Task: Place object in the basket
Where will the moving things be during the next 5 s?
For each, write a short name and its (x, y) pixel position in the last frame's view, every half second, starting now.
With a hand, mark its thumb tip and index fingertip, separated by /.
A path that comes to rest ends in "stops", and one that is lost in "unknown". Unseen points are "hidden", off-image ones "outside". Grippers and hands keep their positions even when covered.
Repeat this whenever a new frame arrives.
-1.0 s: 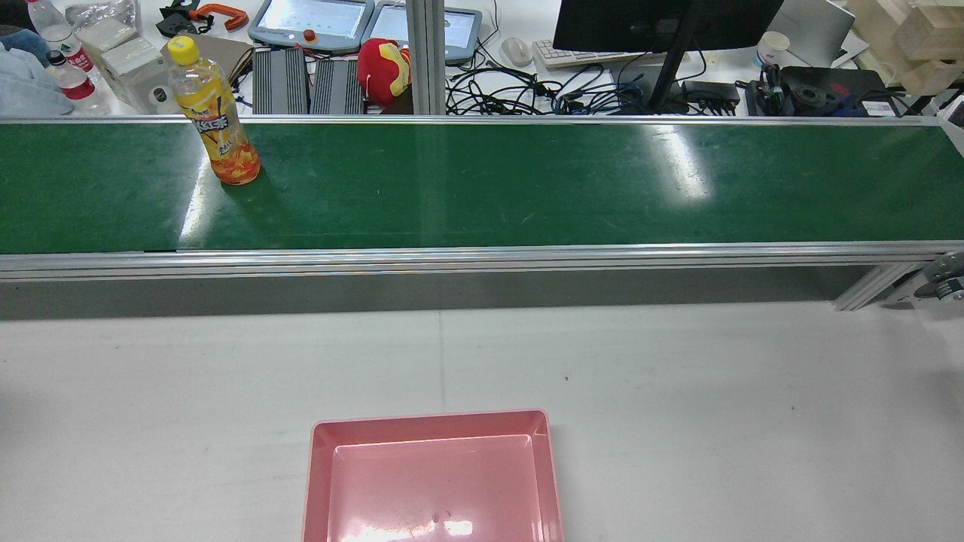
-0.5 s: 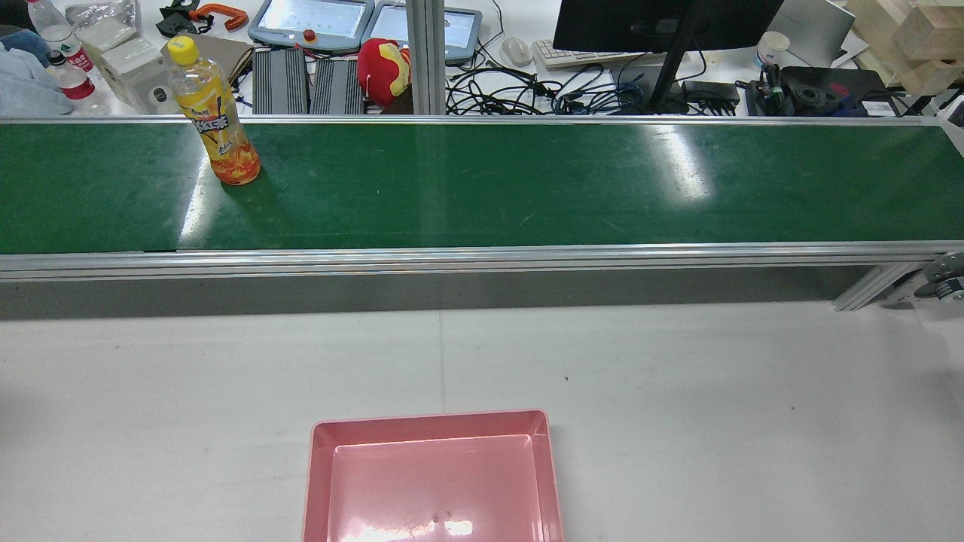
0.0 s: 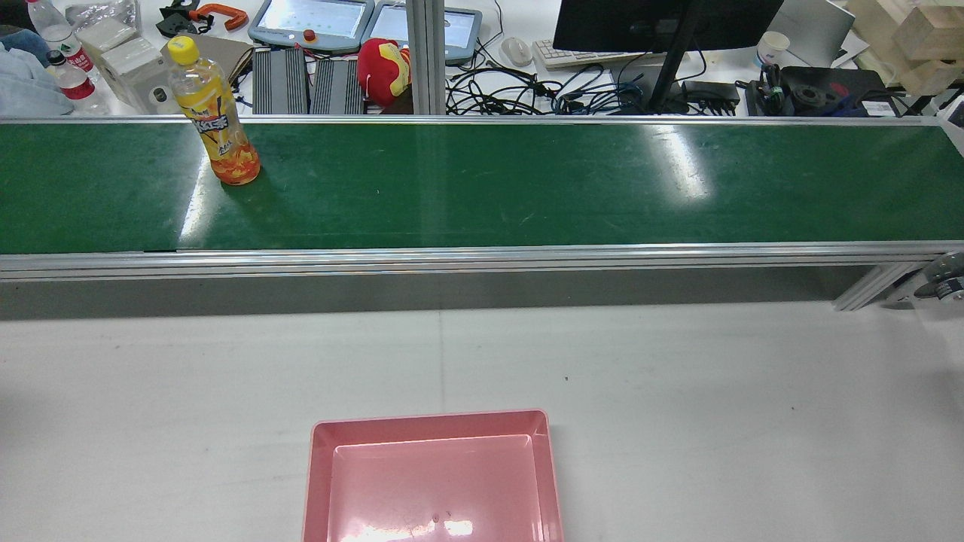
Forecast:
five-fingered robot hand: outside outside outside (44, 148)/(65, 35) (63, 149)/(83, 36) (106, 149)/(126, 38) (148, 153)/(168, 45) (182, 153)/(206, 51) (208, 142)/(234, 46) (221, 134)/(248, 44) (229, 122)/(240, 72)

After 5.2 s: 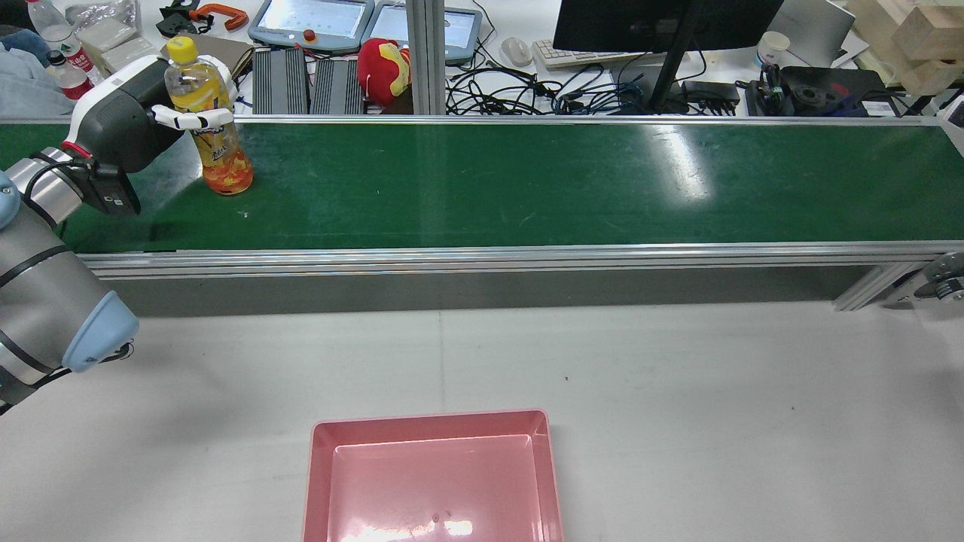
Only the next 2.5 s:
yellow-capped orange drink bottle: (209, 119) (213, 112) (260, 159) (325, 242) (387, 357) (408, 411)
five-fingered robot hand: (232, 116)/(233, 87) (233, 105)/(232, 73) (281, 154)/(285, 116) (349, 243)/(358, 197) (414, 368)/(429, 310) (437, 426)/(453, 361)

